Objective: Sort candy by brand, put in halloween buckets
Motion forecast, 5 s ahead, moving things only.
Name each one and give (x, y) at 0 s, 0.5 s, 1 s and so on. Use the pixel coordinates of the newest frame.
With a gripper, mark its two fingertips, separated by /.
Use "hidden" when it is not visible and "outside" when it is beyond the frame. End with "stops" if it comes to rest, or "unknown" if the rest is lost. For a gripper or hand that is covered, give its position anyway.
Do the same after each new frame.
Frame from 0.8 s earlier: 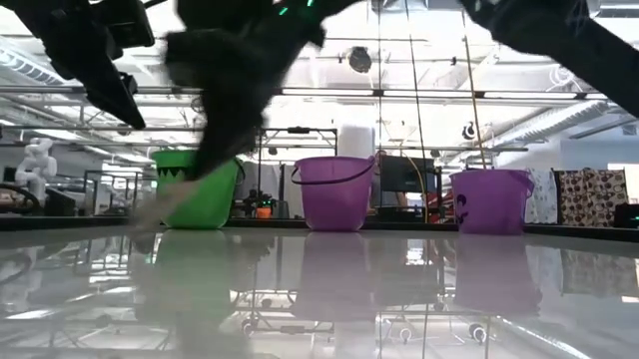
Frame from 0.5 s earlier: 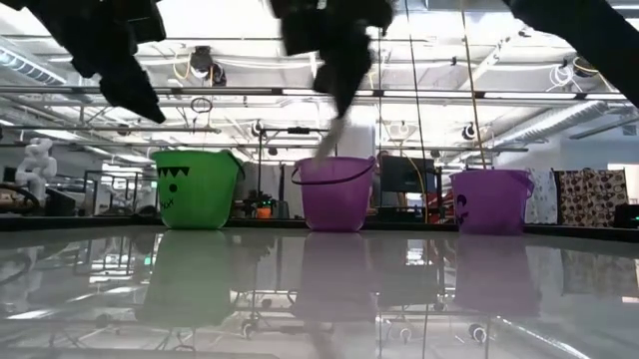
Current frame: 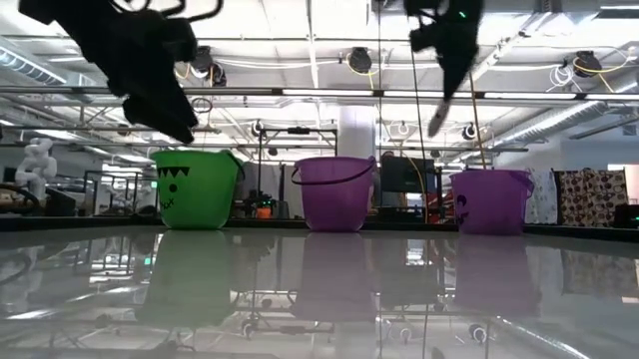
light wrapped candy bar: (438, 118) (492, 166) (491, 167) hidden hidden hidden hidden hidden hidden hidden hidden
robot's left gripper: (192, 140)/(195, 123) (262, 115)/(270, 89) (241, 101)/(249, 74) (224, 67)/(223, 38) (213, 72)/(210, 43) (186, 18)/outside (190, 41)/(181, 4) (190, 92)/(184, 58) (174, 87)/(166, 52) (174, 101)/(164, 66) (176, 101)/(165, 70)
robot's right gripper: (443, 103)/(443, 103) (497, 153)/(497, 153) (496, 157)/(496, 156) (496, 157)/(500, 154) (482, 132)/(491, 132) (424, 49)/(428, 61) (411, 64)/(410, 82) (435, 80)/(432, 99) (458, 83)/(455, 93) (461, 121)/(460, 122) (480, 183)/(480, 184)

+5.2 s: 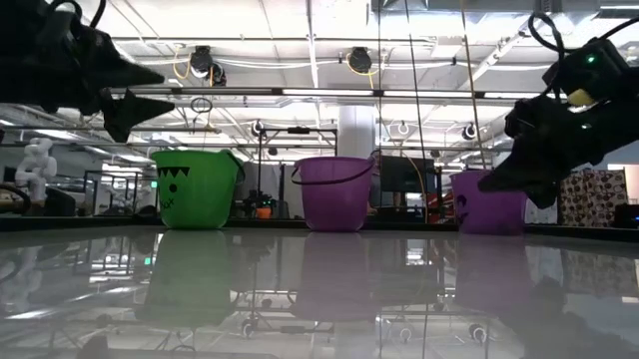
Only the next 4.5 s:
robot's left gripper: (175, 105)/(164, 77) (175, 112)/(165, 92) stops
robot's right gripper: (479, 189)/(479, 190) (459, 154)/(459, 154) stops

